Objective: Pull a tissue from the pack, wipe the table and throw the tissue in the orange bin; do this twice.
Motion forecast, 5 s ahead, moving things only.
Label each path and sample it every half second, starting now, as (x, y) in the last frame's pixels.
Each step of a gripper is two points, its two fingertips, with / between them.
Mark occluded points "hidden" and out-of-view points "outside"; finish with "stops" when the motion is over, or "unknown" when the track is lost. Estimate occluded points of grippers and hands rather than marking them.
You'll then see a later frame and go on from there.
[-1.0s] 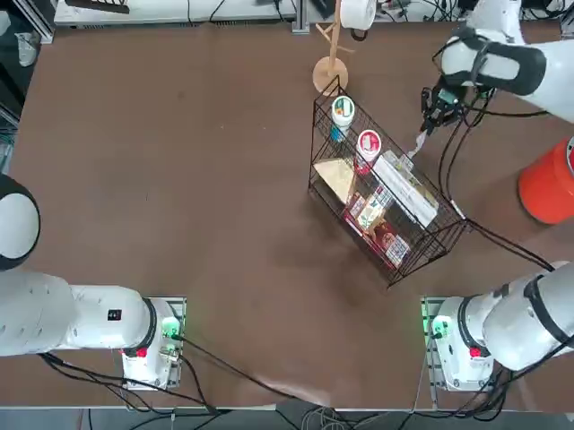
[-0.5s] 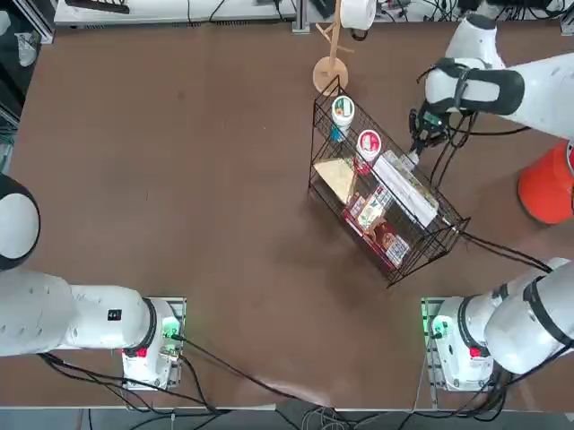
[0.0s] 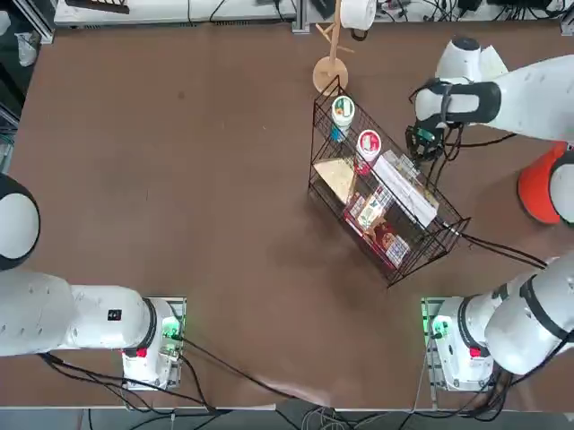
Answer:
white tissue: (411, 170) (412, 174) hidden hidden hidden (408, 164) (431, 154) (465, 142) (513, 130) (561, 123) hidden
right gripper: (414, 164)/(419, 167) (414, 168)/(419, 171) (408, 166)/(412, 168) (402, 163)/(406, 166) (401, 159)/(406, 162) (413, 152)/(417, 154) (441, 135)/(446, 137) (480, 120)/(485, 122) (530, 107)/(535, 109) outside outside

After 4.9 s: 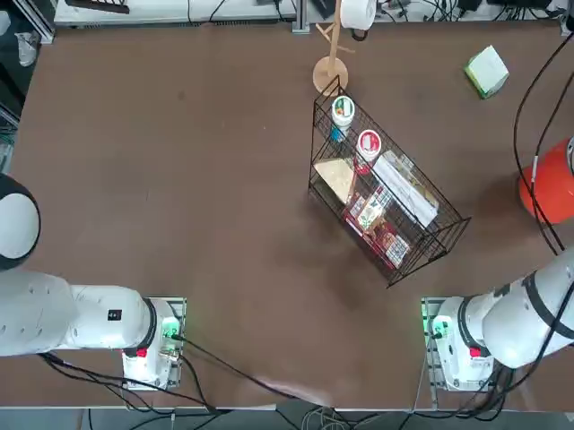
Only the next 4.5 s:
right gripper: outside outside outside outside outside (548, 61)/(572, 64) (530, 37)/(560, 40) outside (502, 18)/(536, 17) (501, 25)/(535, 24)

